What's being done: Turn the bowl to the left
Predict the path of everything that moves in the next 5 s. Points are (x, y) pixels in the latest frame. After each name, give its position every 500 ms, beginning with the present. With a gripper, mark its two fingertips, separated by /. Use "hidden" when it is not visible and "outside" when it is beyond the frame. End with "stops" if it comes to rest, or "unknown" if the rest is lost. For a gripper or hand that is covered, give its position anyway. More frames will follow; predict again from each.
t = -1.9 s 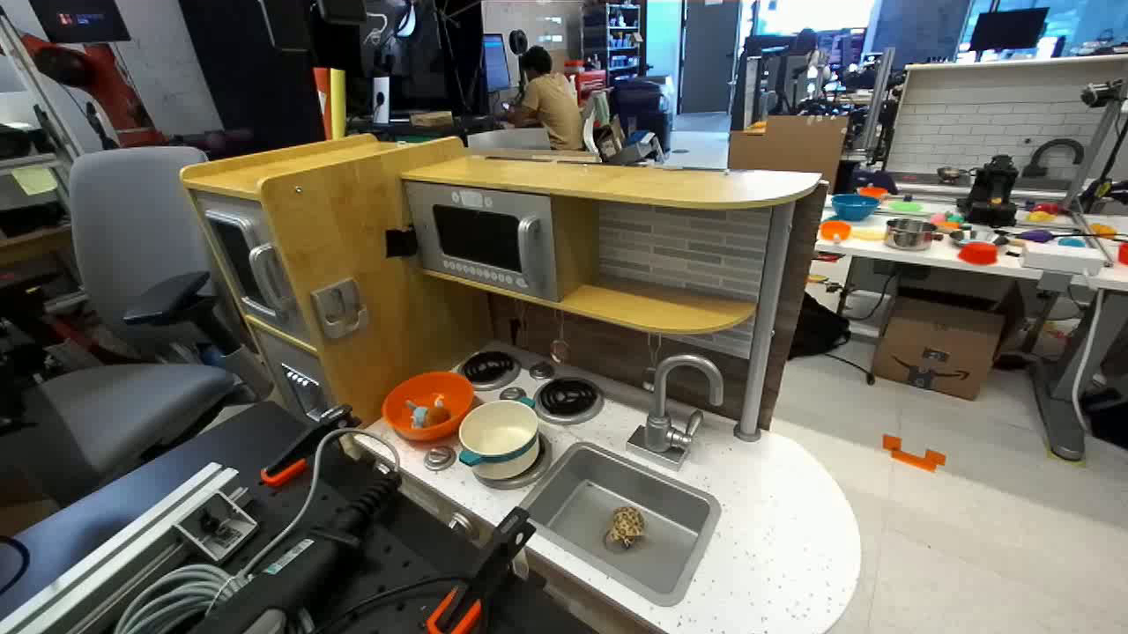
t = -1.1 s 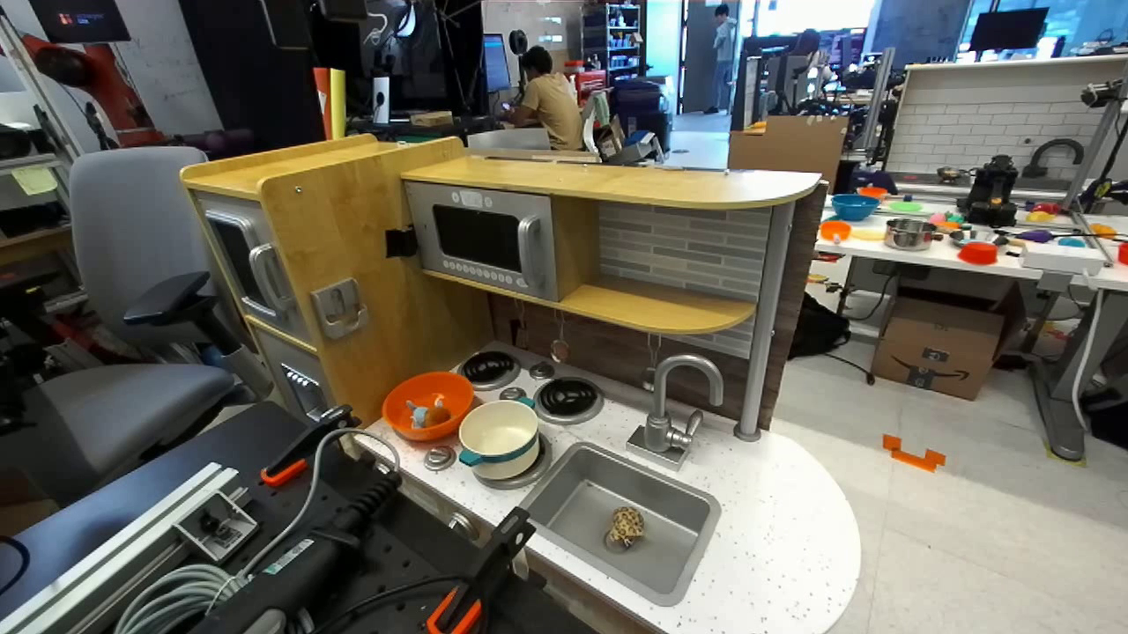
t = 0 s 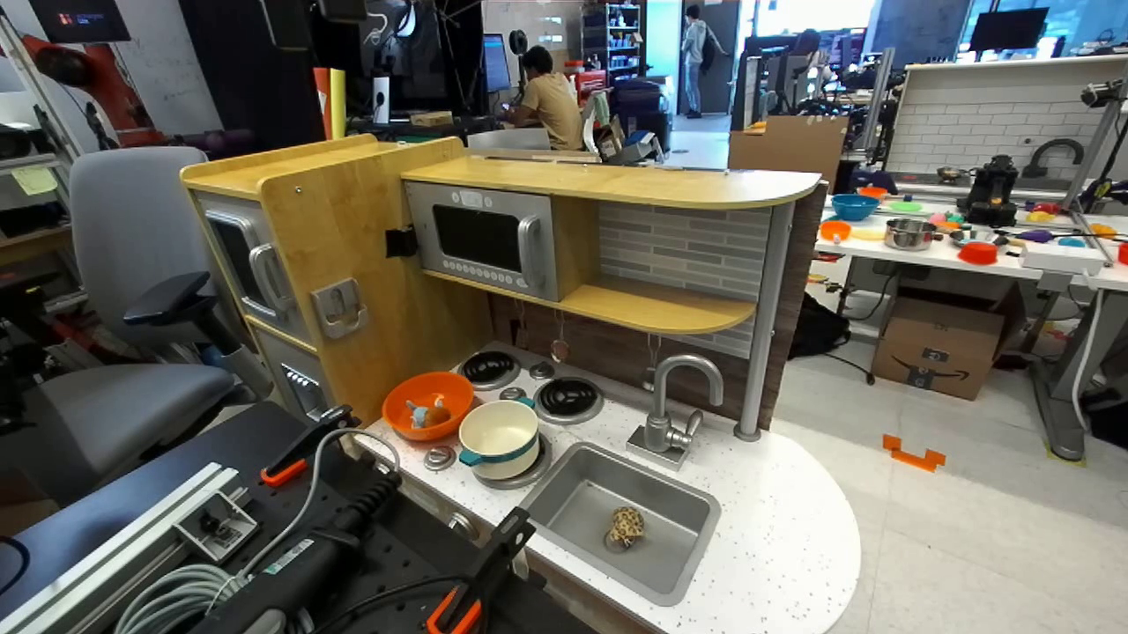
gripper: (350, 16)/(300, 46) (371, 70)/(318, 88) (447, 223)/(390, 213) (480, 356)/(428, 332) (499, 408)/(450, 380) (503, 440)/(455, 415) (511, 450)/(467, 426) (524, 437)/(482, 414) (545, 446)/(503, 420) (541, 450)/(499, 424) (554, 457)/(513, 431)

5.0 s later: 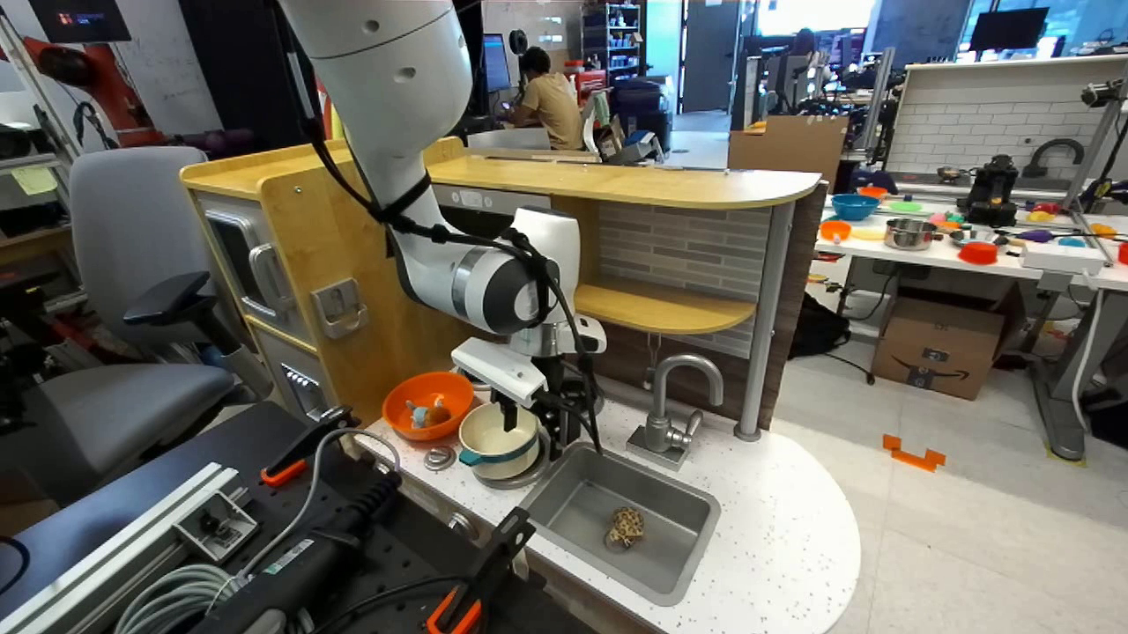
gripper: (554, 457)/(513, 431) (556, 455)/(515, 431) (545, 461)/(522, 448) (536, 454)/(533, 452) (527, 454)/(523, 453) (539, 452)/(535, 453) (553, 427)/(549, 429) (553, 420)/(550, 422) (551, 423)/(548, 425) (551, 424)/(548, 426) (554, 440)/(528, 453)

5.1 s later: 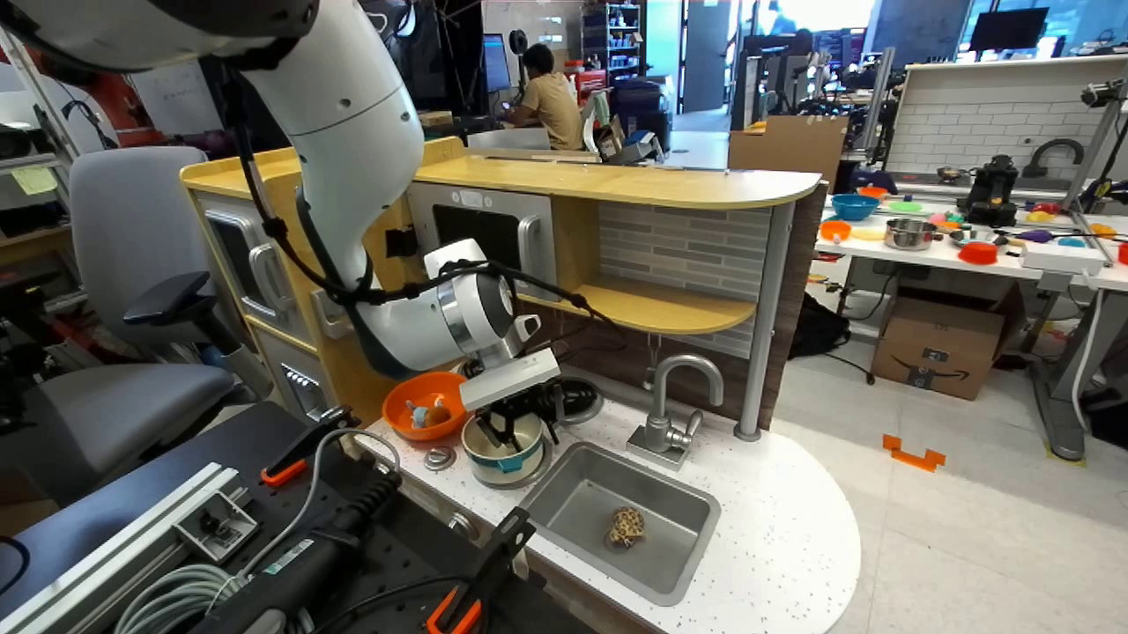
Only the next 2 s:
gripper: (554, 441)/(526, 454) (569, 428)/(519, 444) (564, 445)/(506, 453) (518, 454)/(450, 446) (516, 437)/(443, 415)

